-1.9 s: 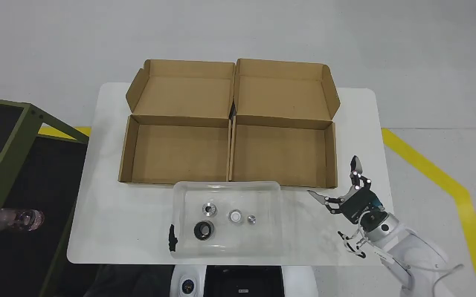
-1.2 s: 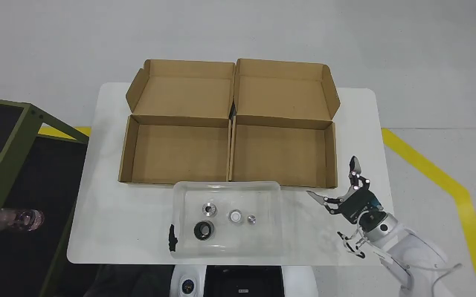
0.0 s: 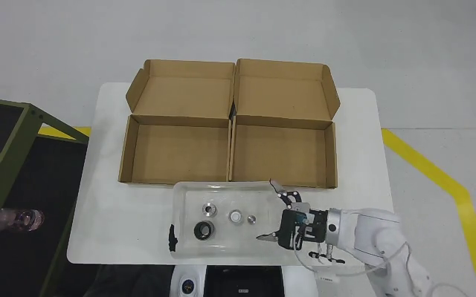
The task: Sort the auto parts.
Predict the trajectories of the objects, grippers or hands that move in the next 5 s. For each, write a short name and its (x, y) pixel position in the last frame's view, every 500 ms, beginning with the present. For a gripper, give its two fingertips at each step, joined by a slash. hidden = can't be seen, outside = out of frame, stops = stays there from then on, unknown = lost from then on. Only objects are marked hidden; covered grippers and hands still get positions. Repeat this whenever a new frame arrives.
white plastic bottle: (235, 217) (235, 217) (235, 217) hidden hidden (231, 210) (236, 194) (244, 172) (247, 154) (249, 144) (249, 139)
robot's right gripper: (258, 240)/(268, 182) (239, 251)/(243, 194) (230, 249)/(232, 194) (229, 235)/(231, 200) (226, 225)/(227, 209) (224, 221)/(225, 203) (229, 201)/(232, 182) (236, 179)/(241, 160) (239, 160)/(245, 142) (242, 147)/(248, 132) (242, 143)/(248, 130)

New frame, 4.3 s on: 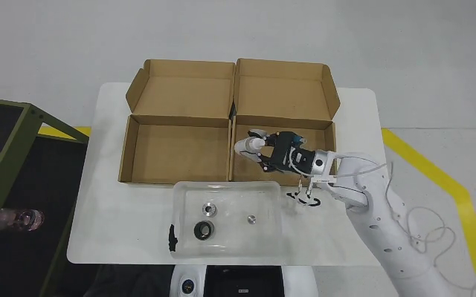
robot's right gripper: (241, 151)/(248, 135) (243, 142)/(249, 129) (242, 143)/(247, 131) (238, 153)/(253, 121) (243, 165)/(259, 119) (245, 205)/(251, 149) (247, 236)/(247, 177) (245, 246)/(243, 191) (248, 246)/(245, 194) (250, 244)/(246, 198) (247, 226)/(246, 216)

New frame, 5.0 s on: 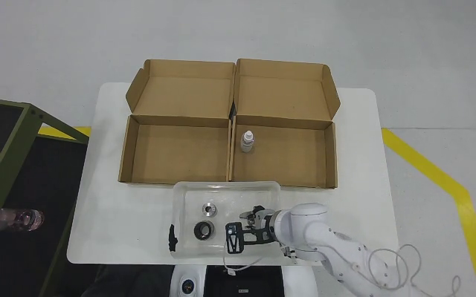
small silver-capped vial: (251, 220) (242, 214) (232, 209) (232, 197) (238, 181) (248, 167) (259, 154) (266, 151) hidden hidden hidden
robot's right gripper: (247, 226)/(246, 216) (239, 219)/(238, 212) (228, 214)/(228, 207) (225, 202)/(226, 194) (235, 183)/(236, 175) (246, 167)/(248, 158) (255, 155)/(258, 148) (261, 154)/(263, 147) (268, 151)/(269, 145) (266, 152)/(268, 146) (263, 156)/(267, 141)

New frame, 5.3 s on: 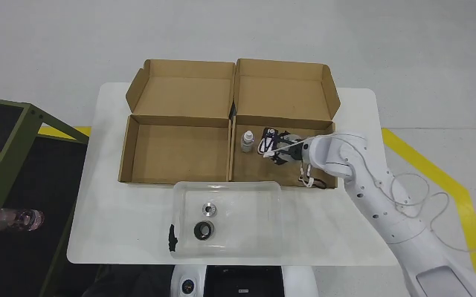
silver metal bushing: (210, 209) (210, 209) (210, 209) (210, 209) hidden hidden hidden hidden hidden (206, 202) (216, 189)
robot's right gripper: (261, 156)/(267, 136) (257, 163)/(263, 141) (234, 196)/(238, 166) (211, 218)/(212, 188) (206, 222)/(206, 195) (210, 219)/(211, 194) (209, 219)/(210, 195) (207, 219)/(207, 196) (202, 216)/(202, 202) (198, 213)/(198, 198) (201, 206)/(202, 189)

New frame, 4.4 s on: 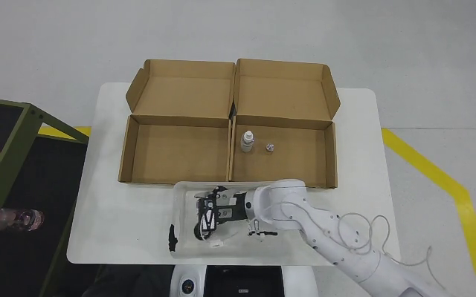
silver metal bushing: (204, 205) (214, 192) (225, 178) (240, 158) (246, 146) (230, 142) (210, 146) hidden hidden hidden (210, 145)
robot's right gripper: (199, 212)/(199, 198) (199, 208)/(200, 192) (215, 188)/(218, 170) (233, 165)/(238, 147) (238, 151)/(245, 135) (222, 148)/(229, 132) (204, 152)/(208, 137) (196, 151)/(199, 137) (201, 148)/(204, 135) (204, 151)/(206, 140) (203, 155)/(207, 133)

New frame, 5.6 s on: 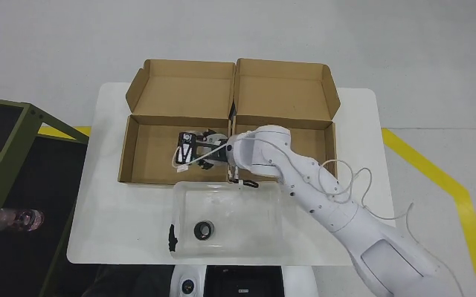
black ring bearing: (204, 230) (204, 230) hidden (204, 230) (204, 230) (201, 227) (199, 224) (200, 215) (203, 203) (210, 191) (210, 188)
robot's right gripper: (188, 164)/(192, 133) (193, 211)/(195, 166) (199, 240)/(196, 195) (202, 251)/(197, 208) (203, 251)/(198, 209) (200, 244)/(196, 214) (196, 237)/(194, 215) (197, 228)/(196, 204) (198, 217)/(199, 191) (204, 205)/(206, 178) (205, 197)/(208, 171)

